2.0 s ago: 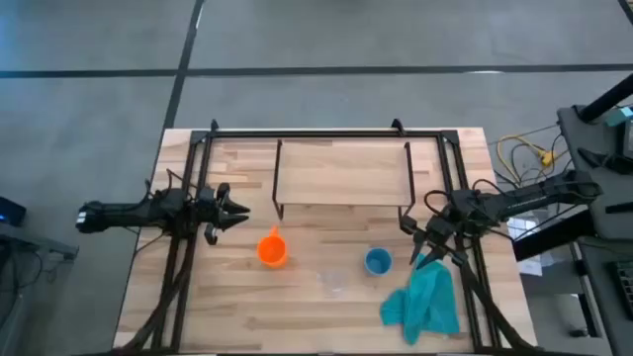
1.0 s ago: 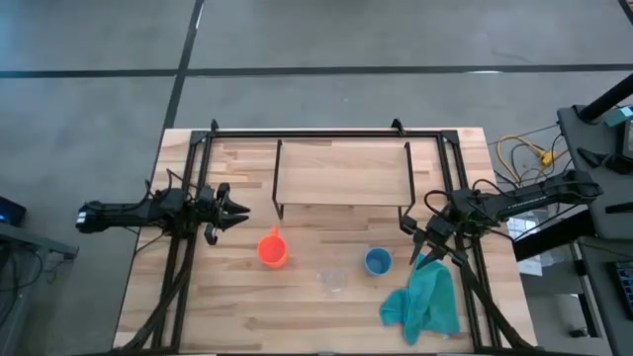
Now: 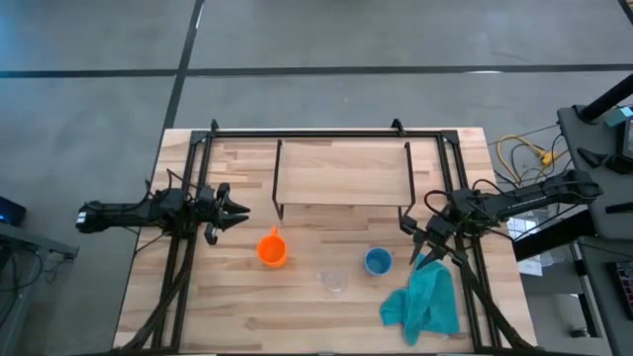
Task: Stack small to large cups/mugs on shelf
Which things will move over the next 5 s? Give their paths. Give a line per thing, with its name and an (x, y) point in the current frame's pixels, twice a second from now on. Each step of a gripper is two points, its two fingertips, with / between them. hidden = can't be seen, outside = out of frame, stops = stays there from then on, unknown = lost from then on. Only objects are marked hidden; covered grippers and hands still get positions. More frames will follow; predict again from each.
robot's left gripper: (250, 213)/(249, 219) (250, 213)/(249, 219) (250, 213)/(249, 219) (250, 213)/(249, 219) (245, 206)/(244, 212) (246, 214)/(243, 221) (252, 217)/(249, 224) (263, 214)/(260, 221) (252, 207)/(249, 215) stops
robot's right gripper: (415, 268)/(411, 265) (415, 268)/(411, 264) (417, 263)/(412, 261) (390, 221)/(388, 218) (393, 213)/(391, 210) (367, 214)/(366, 210) (384, 233)/(385, 229) (388, 251)/(389, 245) (382, 252)/(382, 243) (376, 255)/(377, 247) (377, 253)/(377, 251)

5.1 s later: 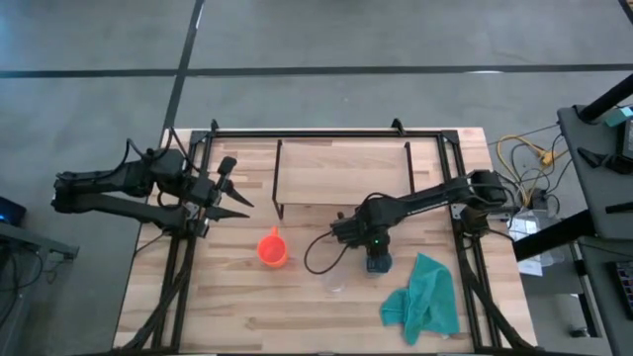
blue cup: (378, 261) (392, 237) (380, 179) (379, 163) (380, 169) (387, 174) stops
robot's left gripper: (253, 207)/(249, 215) (254, 206)/(251, 214) (263, 201)/(260, 209) (265, 200)/(262, 208) (261, 199)/(258, 208) (263, 200)/(260, 208) (268, 201)/(265, 209) (269, 202)/(266, 210) (267, 201)/(264, 209) (267, 202)/(264, 210) (273, 230)/(269, 237)
robot's right gripper: (377, 252)/(377, 252) (391, 223)/(391, 223) (391, 160)/(391, 160) (385, 147)/(385, 147) (387, 158)/(387, 158) (394, 165)/(394, 165) (393, 165)/(394, 164) (392, 163)/(393, 159) (389, 158)/(390, 154) (381, 153)/(382, 149) (377, 199)/(377, 195)

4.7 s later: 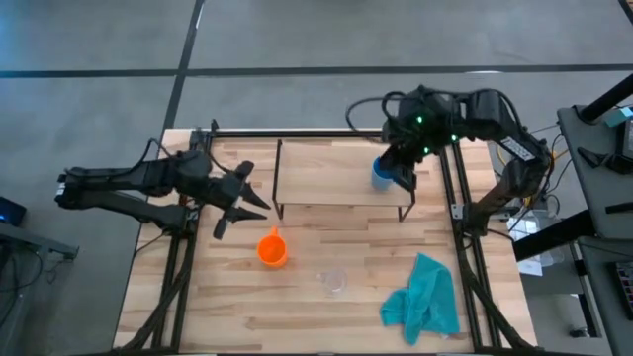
orange mug: (272, 250) (272, 250) (272, 250) (272, 250) (272, 250) (272, 250) (276, 251) (295, 253) (314, 191) (328, 182) (342, 173)
robot's left gripper: (270, 210)/(267, 217) (277, 241)/(274, 246) (285, 255)/(283, 259) (285, 252)/(284, 257) (273, 256)/(274, 262) (277, 263)/(278, 268) (279, 262)/(280, 266) (295, 260)/(295, 260) (309, 203)/(309, 203) (320, 190)/(320, 190) (339, 177)/(339, 177)
robot's right gripper: (377, 169)/(377, 165) (376, 214)/(375, 210) (369, 227)/(369, 224) (371, 233)/(370, 229) (374, 236)/(374, 233) (368, 237)/(368, 233) (366, 237)/(365, 234) (366, 237)/(365, 234) (376, 236)/(376, 233) (374, 208)/(374, 205) (376, 199)/(377, 196)

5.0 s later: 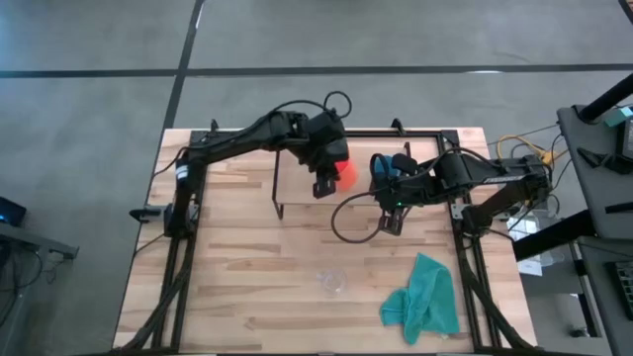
robot's left gripper: (339, 177)/(339, 177) (337, 178)/(337, 178) (340, 174)/(341, 179) (342, 178)/(342, 183) (318, 218)/(317, 224) (325, 244)/(324, 249) (336, 260)/(336, 265) (329, 261)/(331, 266) (327, 266)/(329, 271) stops
robot's right gripper: (376, 199)/(377, 196) (376, 199)/(377, 196) (376, 199)/(377, 196) (376, 199)/(377, 196) (380, 197)/(381, 194) (397, 210)/(397, 207) (395, 239)/(395, 235) (401, 263)/(401, 260) (399, 269)/(398, 266) stops

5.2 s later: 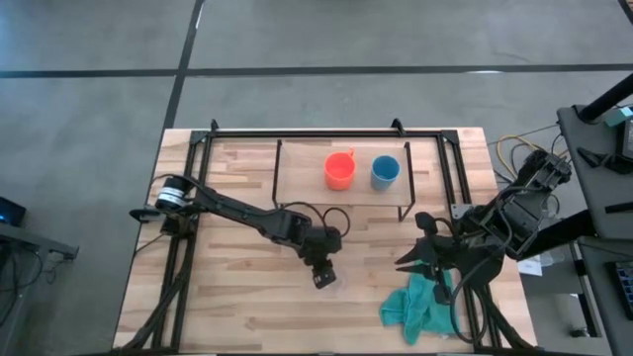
clear mug: (333, 280) (335, 280) (333, 279) (333, 279) (333, 279) (330, 279) (326, 267) (321, 236) (315, 202) (308, 175) (307, 176)
robot's left gripper: (331, 269)/(333, 274) (333, 268)/(334, 272) (337, 265)/(338, 270) (333, 263)/(334, 268) (331, 263)/(332, 268) (332, 264)/(333, 269) (332, 270)/(332, 273) (330, 258)/(330, 258) (306, 180)/(306, 180) (301, 160)/(301, 160) (304, 163)/(304, 163)

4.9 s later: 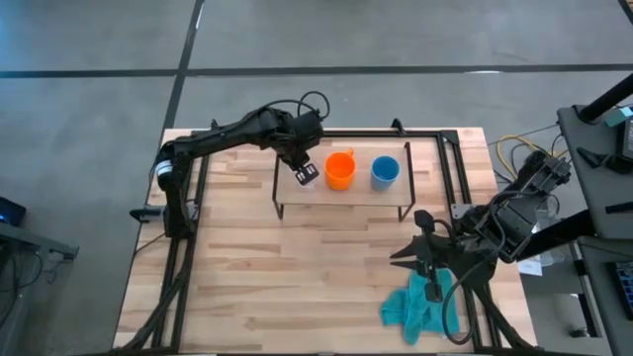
robot's left gripper: (304, 163)/(304, 163) (303, 165)/(305, 167) (303, 159)/(306, 163) (303, 151)/(305, 156) (276, 137)/(278, 142) (256, 133)/(258, 138) (219, 132)/(219, 137) (206, 145)/(207, 150) (197, 158)/(198, 163) (194, 168)/(193, 172) (212, 174)/(211, 179)
robot's right gripper: (391, 263)/(390, 259) (391, 263)/(390, 259) (391, 263)/(390, 259) (391, 263)/(390, 259) (391, 263)/(390, 259) (401, 254)/(400, 250) (444, 212)/(442, 208) (469, 185)/(467, 182) (461, 186)/(459, 183) (447, 201)/(445, 198) (441, 207)/(440, 204)

